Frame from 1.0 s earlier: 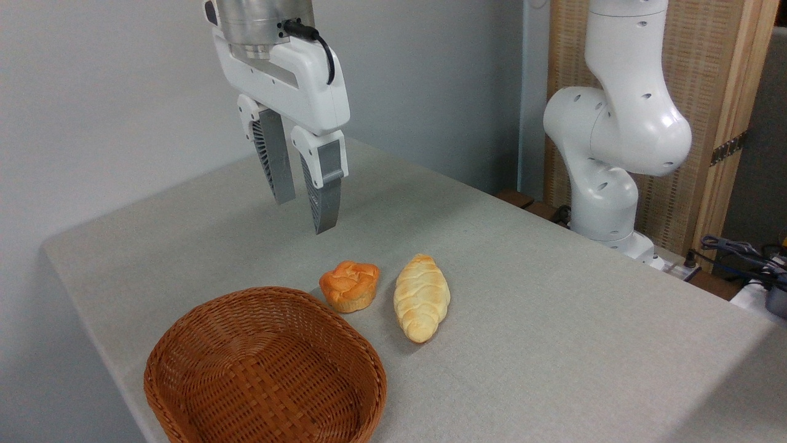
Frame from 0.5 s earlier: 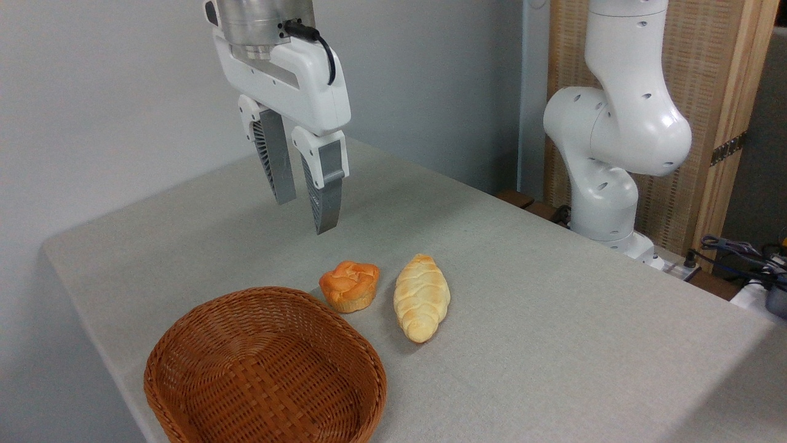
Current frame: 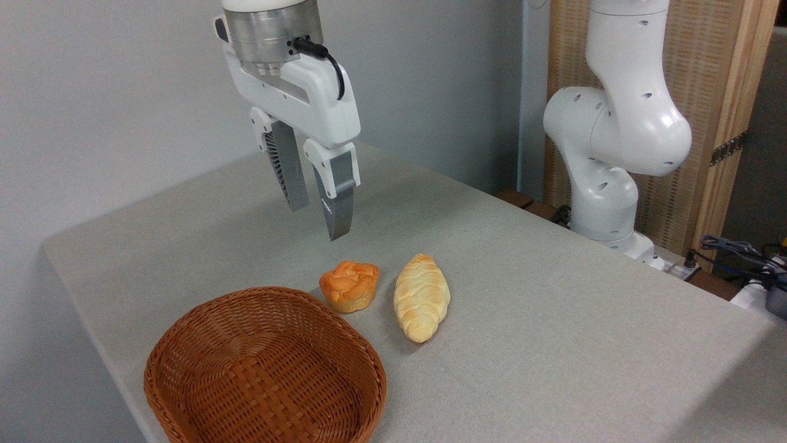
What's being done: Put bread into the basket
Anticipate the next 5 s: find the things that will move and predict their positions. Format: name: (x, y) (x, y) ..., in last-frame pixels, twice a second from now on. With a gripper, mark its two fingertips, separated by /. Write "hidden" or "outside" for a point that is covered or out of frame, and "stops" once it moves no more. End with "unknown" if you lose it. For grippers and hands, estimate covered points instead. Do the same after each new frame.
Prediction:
round orange bread roll: (349, 285) (349, 285) (349, 285) (349, 285) (350, 286) (351, 287) (355, 266) (324, 242) (281, 271) (280, 335) (279, 375)
robot gripper: (299, 208)/(339, 236) (314, 222)/(350, 250) (323, 243)/(351, 272) (334, 263)/(355, 295) (342, 279)/(360, 306) (344, 282)/(357, 300) (347, 261)/(361, 276) (316, 237)/(332, 253) (270, 254)/(287, 275) (258, 293)/(275, 323) (238, 298)/(258, 334)

